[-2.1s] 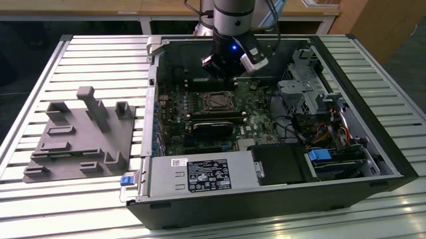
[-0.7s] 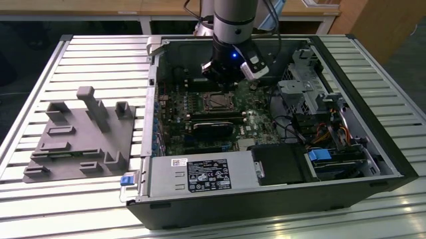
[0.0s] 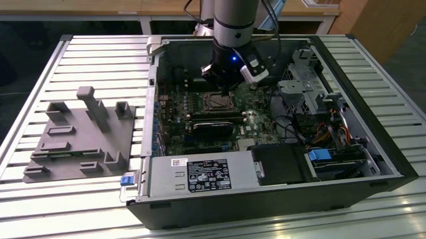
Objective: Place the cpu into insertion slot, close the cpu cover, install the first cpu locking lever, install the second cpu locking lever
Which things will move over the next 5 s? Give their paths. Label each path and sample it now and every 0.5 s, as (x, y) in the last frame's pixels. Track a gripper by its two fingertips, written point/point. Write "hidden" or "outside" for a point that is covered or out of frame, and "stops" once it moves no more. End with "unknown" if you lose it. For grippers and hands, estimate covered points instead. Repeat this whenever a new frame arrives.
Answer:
gripper: (225, 99)/(225, 99) (226, 101)/(225, 101) (226, 103)/(226, 103) (226, 105)/(226, 105) (226, 107)/(226, 107) (226, 107)/(225, 108) (222, 109)/(222, 109) (216, 109)/(216, 109) (215, 111)/(215, 111) stops

